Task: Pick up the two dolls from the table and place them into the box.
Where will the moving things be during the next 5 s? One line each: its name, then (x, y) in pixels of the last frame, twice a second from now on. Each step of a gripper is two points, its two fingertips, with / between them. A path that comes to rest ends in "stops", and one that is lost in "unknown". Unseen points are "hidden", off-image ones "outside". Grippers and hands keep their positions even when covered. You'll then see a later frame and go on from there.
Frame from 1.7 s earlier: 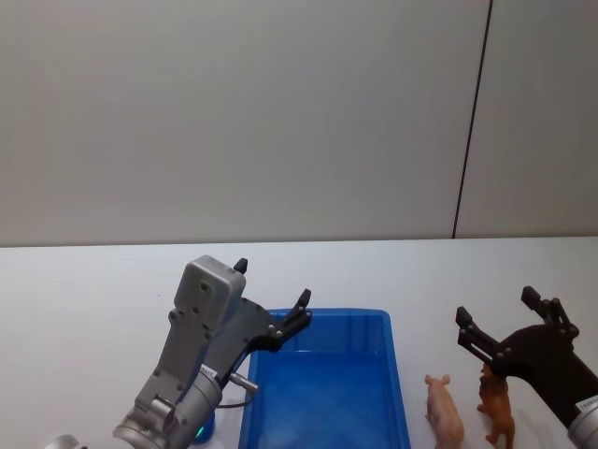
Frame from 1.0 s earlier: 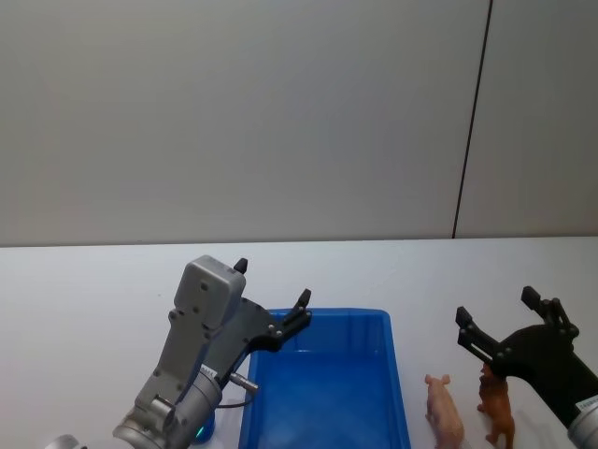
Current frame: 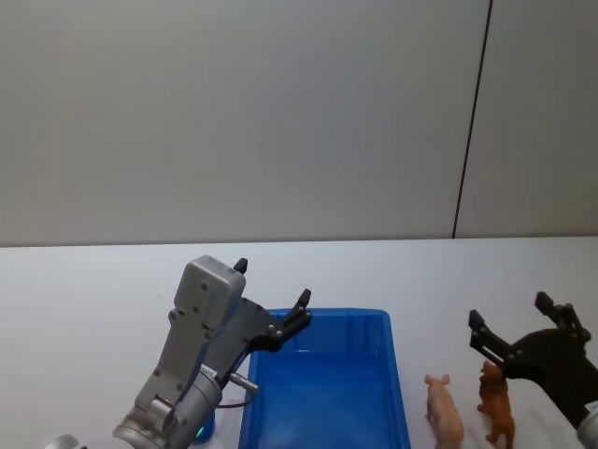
brown toy lion: (496, 404) (496, 404) (496, 404) (496, 404) (494, 391) (489, 368) (485, 346) (429, 319) (362, 354) (345, 396) (354, 403)
robot's right gripper: (473, 317)/(535, 299) (485, 342)/(547, 325) (479, 378)/(539, 361) (473, 411)/(531, 394) (479, 418)/(512, 408) (491, 404)/(508, 399) (481, 361)/(499, 356) (426, 332)/(443, 325) (372, 328)/(391, 319) (351, 336)/(393, 314) (391, 335)/(447, 311)

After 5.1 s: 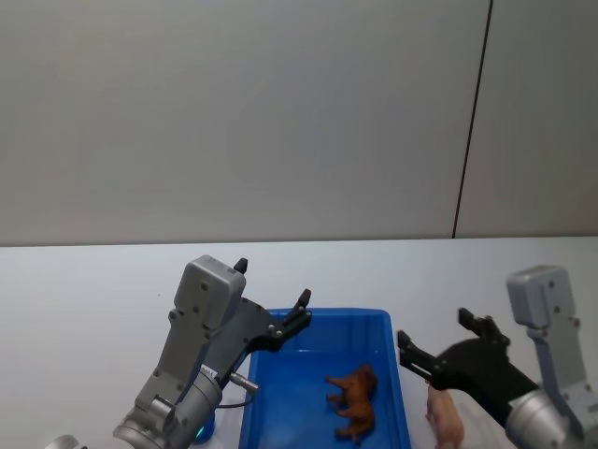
pink toy pig: (444, 412) (444, 412) (444, 412) (444, 412) (448, 410) (452, 381) (413, 370) (363, 364) (314, 358) (304, 357) (304, 357)
robot's right gripper: (400, 338)/(457, 315) (431, 372)/(490, 351) (421, 406)/(478, 384) (418, 420)/(461, 402) (435, 419)/(456, 411) (439, 395)/(460, 386) (417, 347)/(438, 338) (378, 339)/(400, 328) (360, 345)/(406, 323) (411, 337)/(467, 317) (443, 334)/(503, 317)

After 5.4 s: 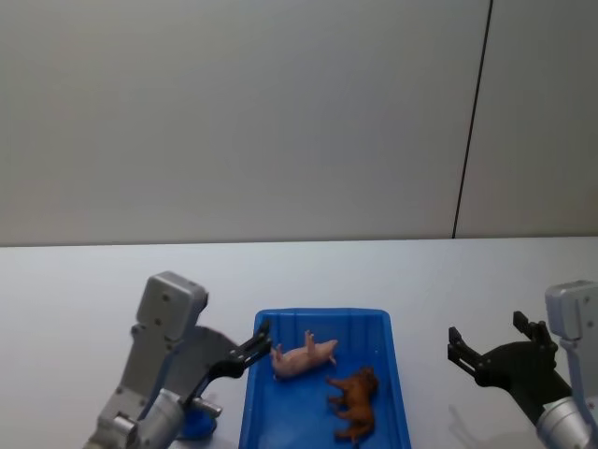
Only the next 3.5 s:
blue toy duck: (195, 420) (195, 420) (195, 420) (193, 418) (189, 414) (191, 379) (228, 341) (313, 392)
robot's left gripper: (203, 297)/(262, 322) (165, 340)/(223, 359) (159, 367)/(214, 386) (169, 390)/(208, 404) (178, 395)/(195, 401) (184, 361)/(197, 366) (222, 323)/(234, 329) (257, 301)/(295, 326)

